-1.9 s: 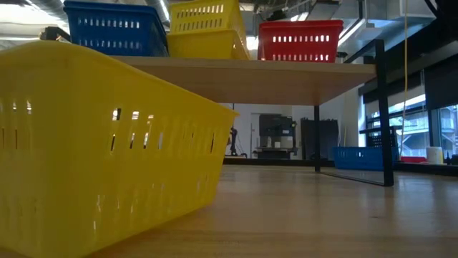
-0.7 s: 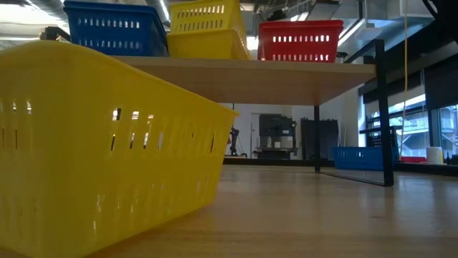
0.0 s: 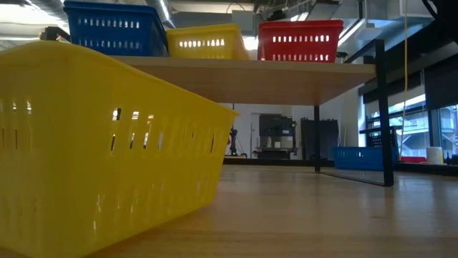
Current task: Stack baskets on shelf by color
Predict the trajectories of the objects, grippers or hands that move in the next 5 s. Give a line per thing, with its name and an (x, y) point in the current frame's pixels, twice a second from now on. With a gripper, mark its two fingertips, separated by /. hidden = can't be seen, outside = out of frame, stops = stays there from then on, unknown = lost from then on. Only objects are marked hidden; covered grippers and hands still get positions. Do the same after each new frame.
blue plastic basket: (365, 158) (365, 158) (365, 158) (365, 158) (365, 158) (365, 158) (365, 158) (365, 158) (364, 158) (364, 157) (361, 148)
right gripper: outside outside (226, 35)/(235, 35) (221, 24)/(226, 25) (224, 19)/(228, 20) (264, 39)/(272, 40) (304, 59)/(316, 60) (337, 81)/(351, 81) (343, 108)/(353, 108) (348, 135)/(354, 135) (350, 148)/(354, 148)

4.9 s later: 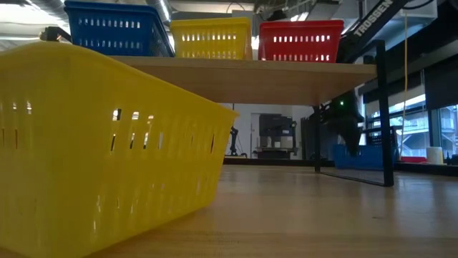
blue plastic basket: (364, 157) (346, 107) (305, 45) (292, 26) (293, 6) (293, 4) (293, 4) (293, 4) (291, 3) (288, 3) (284, 3)
right gripper: (352, 156)/(356, 156) (337, 107)/(341, 107) (308, 46)/(312, 46) (303, 26)/(306, 26) (299, 9)/(302, 9) (298, 7)/(301, 7) (298, 7)/(301, 7) (298, 7)/(301, 7) (297, 7)/(301, 7) (296, 7)/(299, 7) (293, 6)/(297, 6)

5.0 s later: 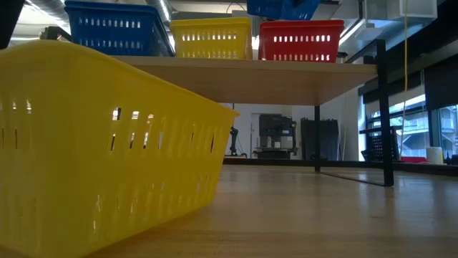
blue plastic basket: (284, 3) (283, 4) (263, 14) (215, 2) (184, 1) (154, 0) (140, 8) (129, 14) (129, 15) (124, 19) (121, 22)

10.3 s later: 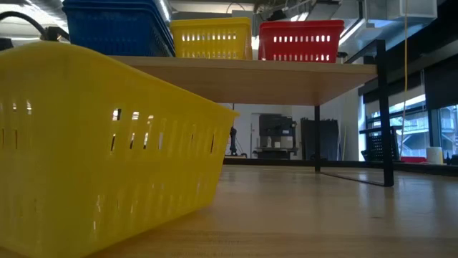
yellow plastic basket: (212, 39) (212, 39) (212, 39) (212, 39) (222, 40) stops
yellow plastic basket: (212, 41) (212, 41) (212, 41) (212, 41) (222, 42) stops
blue plastic basket: (117, 27) (117, 27) (117, 27) (117, 27) (135, 27) stops
blue plastic basket: (117, 33) (117, 33) (117, 33) (117, 33) (135, 34) stops
red plastic basket: hidden hidden hidden (30, 20) (97, 1) hidden (211, 3) (221, 3) (224, 3) (226, 4) (229, 5)
left gripper: outside outside outside outside outside outside (186, 13)/(188, 12) (196, 15)/(199, 14) (198, 16)/(201, 14) (201, 16)/(204, 15) (205, 17)/(208, 15)

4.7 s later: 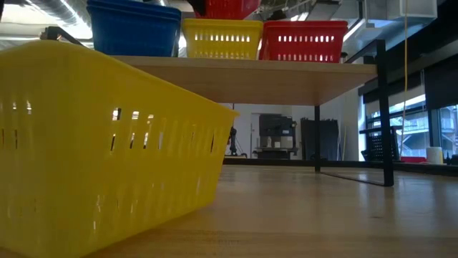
red plastic basket: (228, 4) (230, 5) (254, 3) (278, 0) (293, 4) (299, 14) (303, 30) (303, 37) stops

